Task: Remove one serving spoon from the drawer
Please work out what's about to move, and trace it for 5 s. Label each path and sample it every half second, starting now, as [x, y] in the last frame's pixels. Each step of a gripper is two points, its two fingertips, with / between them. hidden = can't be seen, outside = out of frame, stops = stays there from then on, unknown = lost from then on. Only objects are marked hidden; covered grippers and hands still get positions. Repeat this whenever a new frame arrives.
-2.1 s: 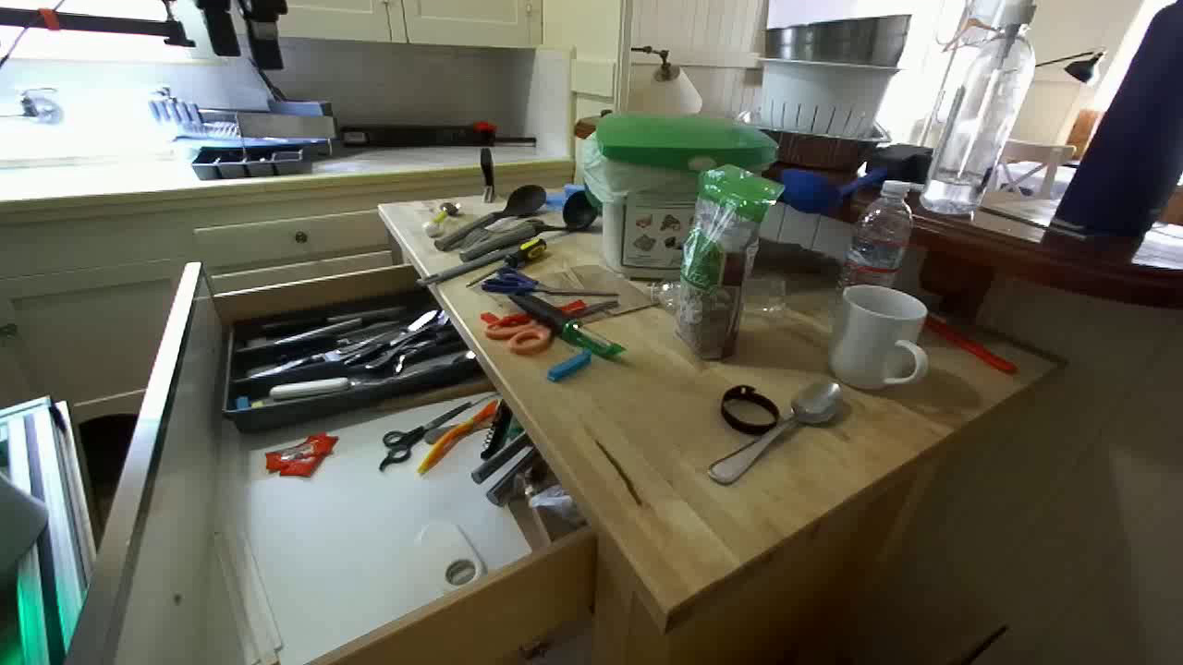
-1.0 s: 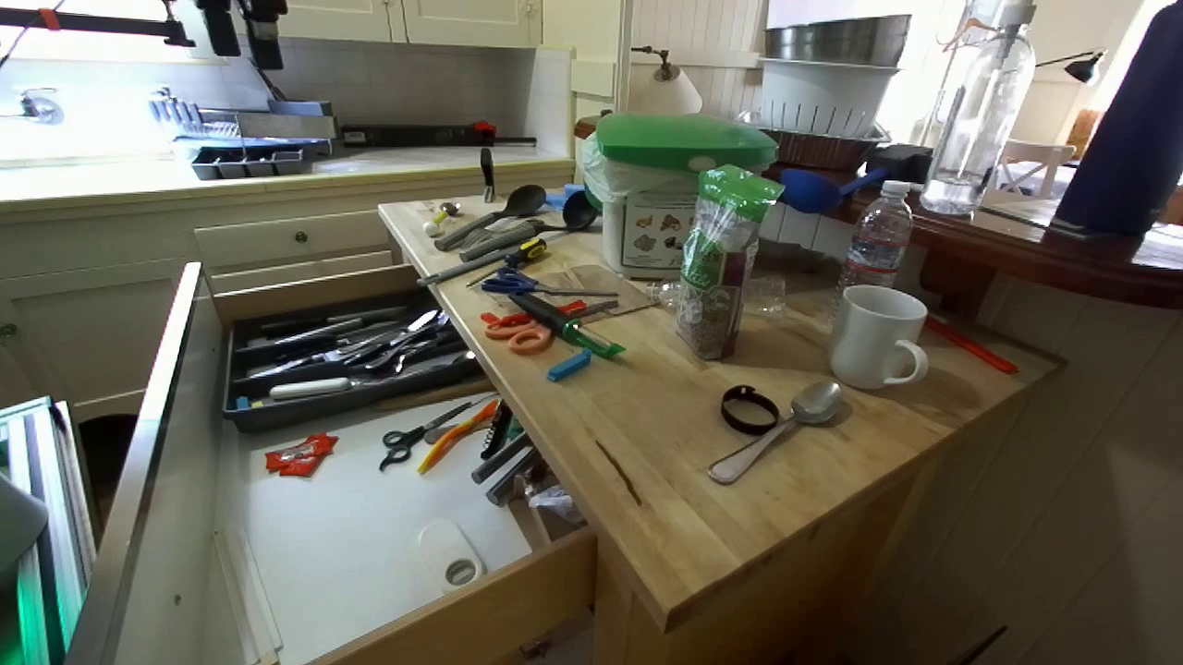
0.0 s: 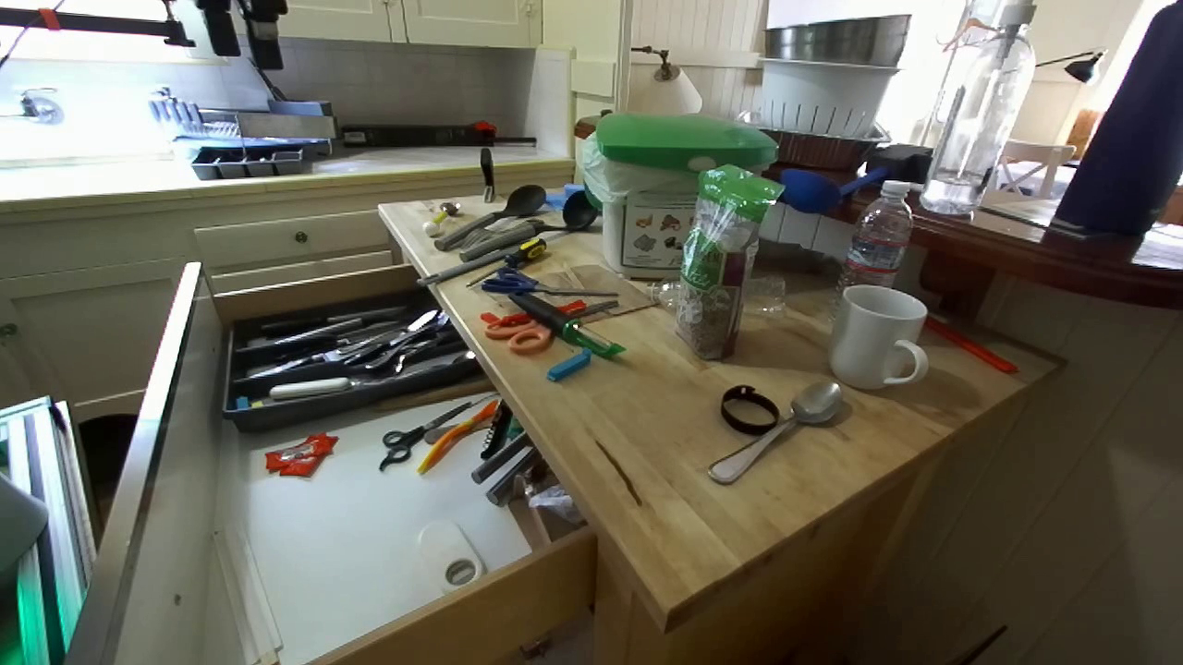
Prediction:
gripper: [271, 71]/[232, 60] [306, 97]/[276, 88] [307, 166]/[292, 156] [300, 190]/[290, 178] [313, 257]/[302, 239] [325, 319]/[316, 304] [335, 312]/[321, 297] [349, 314]/[340, 302] [361, 316]/[352, 306] [356, 323]/[349, 314] [357, 343]/[353, 333]

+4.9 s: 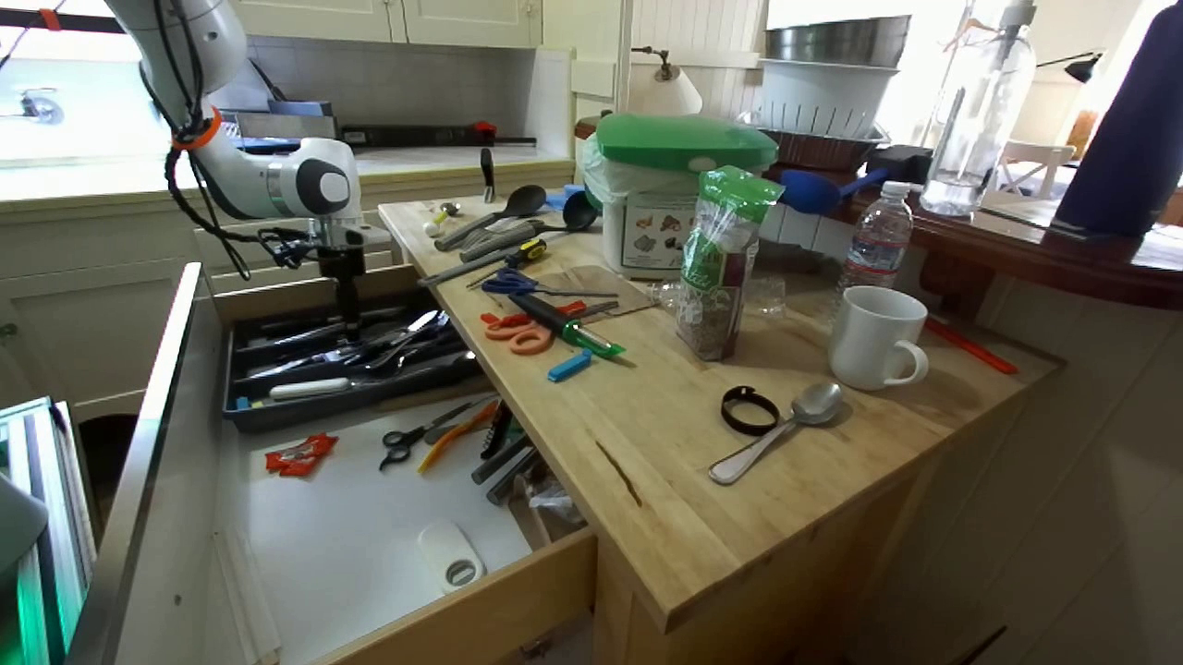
black slotted serving spoon with grey handle: [359, 327] [359, 327] [360, 325] [371, 311] [336, 301] [313, 284] [302, 260] [289, 244] [309, 243] [330, 231] [350, 213]
gripper: [356, 340]/[351, 330] [360, 339]/[357, 333] [362, 333]/[361, 330] [367, 324]/[369, 319] [338, 311]/[338, 304] [298, 297]/[298, 290] [292, 271]/[289, 264] [281, 258]/[272, 251] [309, 260]/[298, 255] [343, 232]/[331, 230] [359, 218]/[346, 216]

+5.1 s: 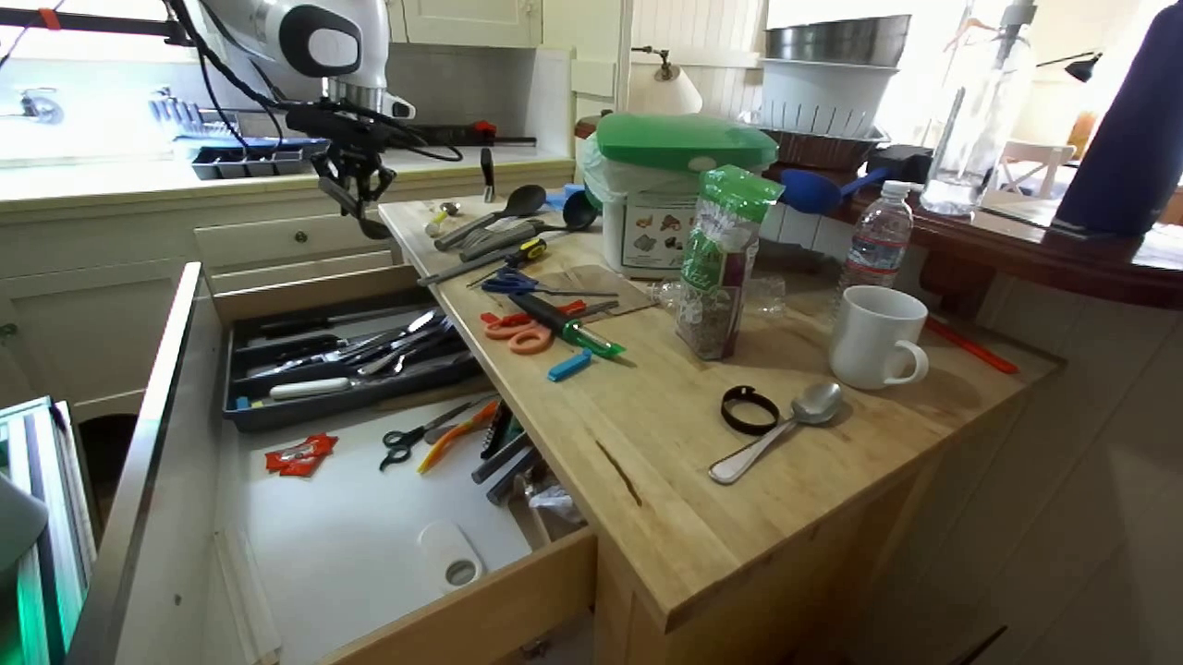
black slotted serving spoon with grey handle: [355, 209] [360, 204] [373, 187] [396, 178] [420, 170] [418, 181] [428, 187] [444, 179] [462, 163] [491, 174] [506, 185]
gripper: [361, 219]/[348, 216] [362, 217]/[350, 214] [384, 198]/[372, 198] [413, 178]/[402, 180] [428, 174]/[417, 178] [428, 181]/[419, 186] [437, 192]/[430, 198] [442, 193]/[435, 200] [469, 161]/[463, 169] [503, 177]/[496, 183] [512, 200]/[504, 205]

